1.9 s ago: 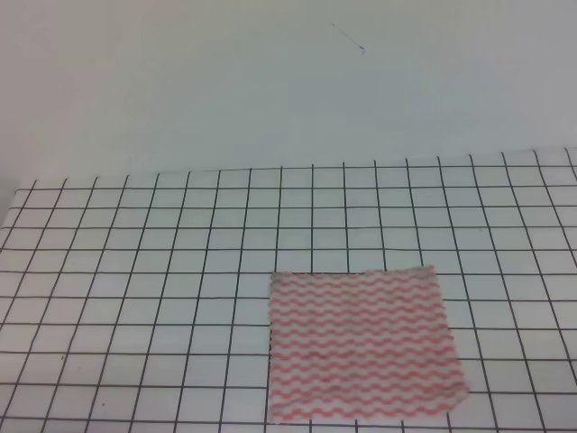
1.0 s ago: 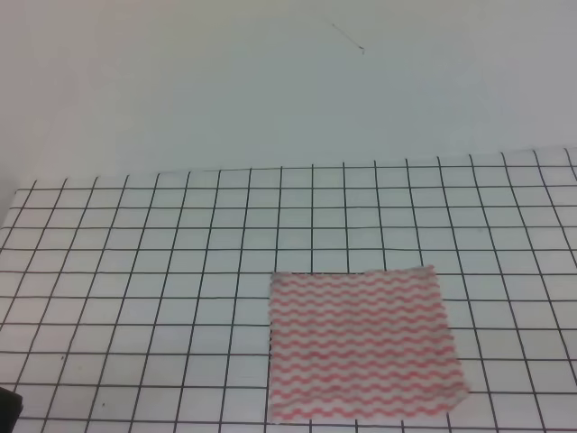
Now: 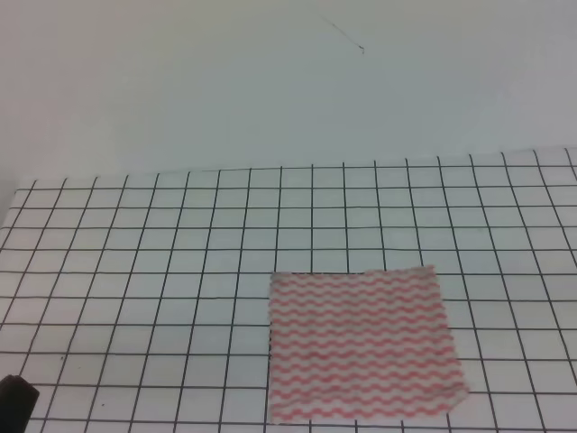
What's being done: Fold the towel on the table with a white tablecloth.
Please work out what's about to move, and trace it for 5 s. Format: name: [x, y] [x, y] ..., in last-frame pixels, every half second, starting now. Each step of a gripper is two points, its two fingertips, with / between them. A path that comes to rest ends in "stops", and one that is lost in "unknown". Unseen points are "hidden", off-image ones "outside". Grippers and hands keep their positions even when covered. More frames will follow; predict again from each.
robot's left gripper: [13, 400]/[13, 400] [29, 353]/[30, 353] [95, 304]/[96, 304] [183, 342]/[185, 343] [211, 354]/[231, 357] [216, 353]/[240, 356] [217, 358]/[241, 362] [218, 369]/[241, 374] stops
robot's right gripper: outside outside outside [501, 374]/[509, 369] [466, 388]/[491, 374] [434, 385]/[457, 373] [426, 348]/[447, 337] [460, 405]/[483, 394] [457, 402]/[480, 392] [449, 404]/[472, 395] [441, 398]/[451, 394]

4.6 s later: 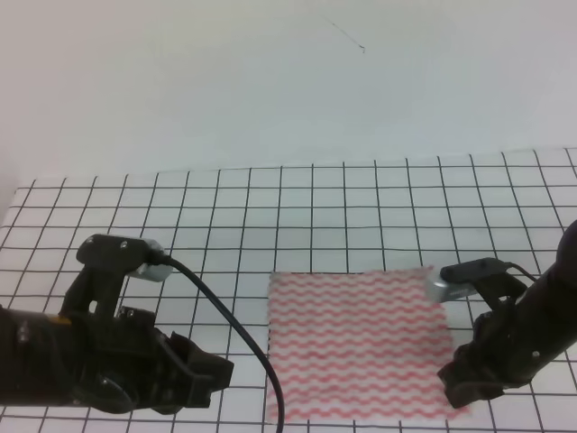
pink and white wavy-striped towel: [362, 348] [360, 347] [350, 331] [347, 336] [346, 335] [344, 332] [343, 331] [343, 330] [343, 329] [343, 327] [345, 323]
robot's left gripper: [218, 370]/[241, 376] [216, 366]/[240, 373] [208, 361]/[231, 369] [235, 383]/[271, 408] [285, 382]/[320, 431] [289, 378]/[324, 427] [319, 386]/outside [343, 383]/outside [323, 365]/[356, 416] [330, 380]/[361, 431] [329, 406]/[337, 421]
robot's right gripper: [446, 405]/[469, 396] [440, 390]/[446, 388] [432, 342]/[433, 342] [430, 339]/[430, 339] [419, 338]/[419, 338] [402, 304]/[402, 304] [398, 303]/[399, 303] [399, 307]/[400, 307] [406, 301]/[406, 301] [402, 294]/[403, 294] [405, 289]/[405, 289]

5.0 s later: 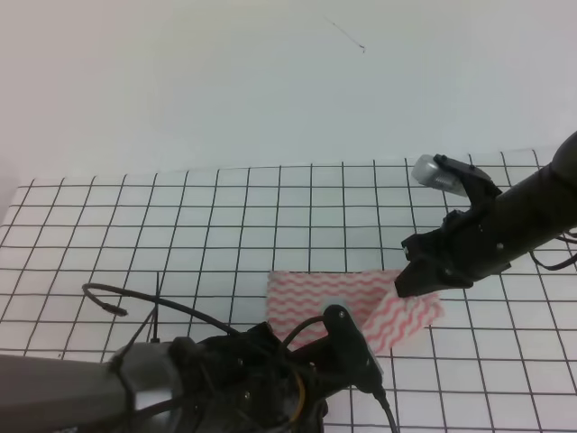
pink and white wavy-striped towel: [344, 323] [346, 318] [348, 312] [351, 307] stops
robot's left gripper: [329, 405]/[338, 423] [334, 376]/[334, 376] [333, 350]/[333, 350] [314, 309]/[314, 309] [316, 291]/[323, 304] [270, 224]/[306, 285] [232, 186]/[244, 198] [152, 208]/[153, 208] [109, 244]/[110, 244] [55, 239]/[56, 240] [59, 245]/[59, 245]
robot's right gripper: [404, 288]/[404, 288] [414, 286]/[415, 286] [419, 275]/[419, 275] [423, 270]/[423, 270] [426, 267]/[427, 267] [428, 265]/[428, 265] [427, 262]/[431, 262] [414, 256]/[436, 248] [364, 318]/[366, 312] [299, 353]/[299, 320] [289, 368]/[290, 328]

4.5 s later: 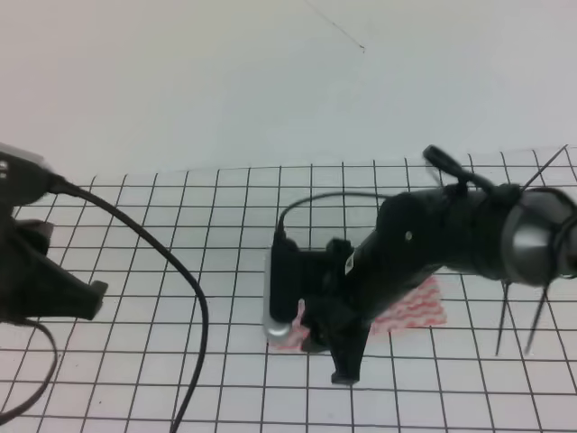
robot's left gripper: [54, 239]/[54, 239] [60, 246]/[60, 246] [67, 251]/[68, 251] [72, 255]/[73, 255] [78, 259]/[78, 259] [78, 259]/[78, 259] [78, 259]/[78, 259] [81, 258]/[81, 258] [131, 267]/[131, 267] [185, 262]/[185, 262] [193, 260]/[194, 260]
robot's right gripper: [298, 355]/[298, 320] [288, 368]/[290, 328] [281, 345]/[282, 327] [286, 308]/[286, 307] [295, 289]/[295, 288] [281, 272]/[281, 272] [276, 273]/[281, 254] [290, 248]/[304, 209] [368, 250]/[370, 247] [427, 262]/[434, 258] [427, 290]/[442, 285]

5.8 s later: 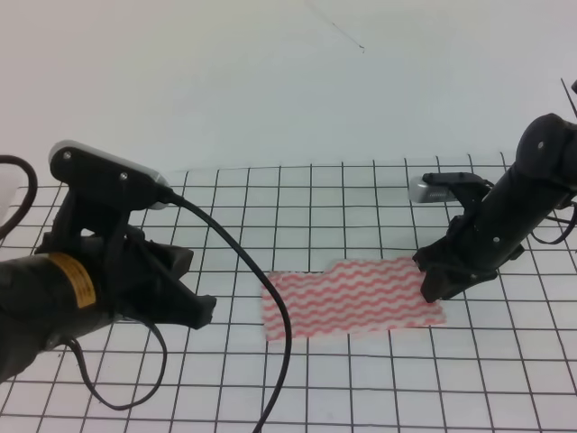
pink and white wavy-striped towel: [354, 300] [353, 298] [351, 297] [345, 297] [324, 301] [308, 303] [304, 304] [298, 305] stops
robot's left gripper: [194, 259]/[194, 259] [194, 259]/[194, 259] [194, 260]/[194, 260] [191, 262]/[191, 262] [173, 269]/[173, 269] [142, 270]/[142, 270] [135, 275]/[135, 275] [135, 276]/[135, 276] [140, 273]/[140, 273] [143, 273]/[143, 273] [146, 269]/[146, 269]
robot's right gripper: [420, 299]/[445, 295] [413, 297]/[437, 294] [417, 291]/[428, 290] [402, 282]/[403, 282] [342, 290]/[343, 289] [301, 292]/[301, 291] [274, 300]/[275, 300] [240, 294]/[260, 289] [288, 282]/[294, 279] [326, 271]/[327, 270] [316, 286]/[317, 286]

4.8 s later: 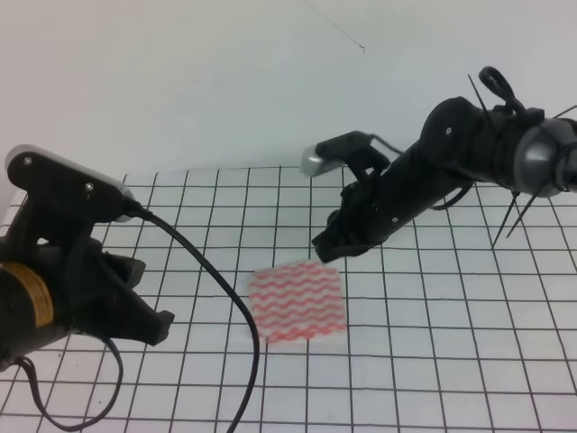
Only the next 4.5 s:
pink and white wavy-striped towel: [298, 302] [301, 304] [306, 305] [309, 304] [309, 304] [306, 305] stops
robot's left gripper: [144, 271]/[144, 271] [148, 268]/[148, 268] [149, 267]/[150, 268] [147, 272]/[147, 272] [149, 268]/[149, 268] [148, 271]/[148, 271] [147, 272]/[147, 272] [104, 252]/[104, 252] [60, 358]/[60, 358] outside
robot's right gripper: [322, 267]/[323, 267] [328, 310]/[329, 310] [320, 280]/[321, 280] [342, 255]/[342, 255] [334, 288]/[357, 278] [325, 312]/[345, 306] [341, 306]/[357, 301] [375, 195]/[382, 191] [491, 96]/[492, 95] outside

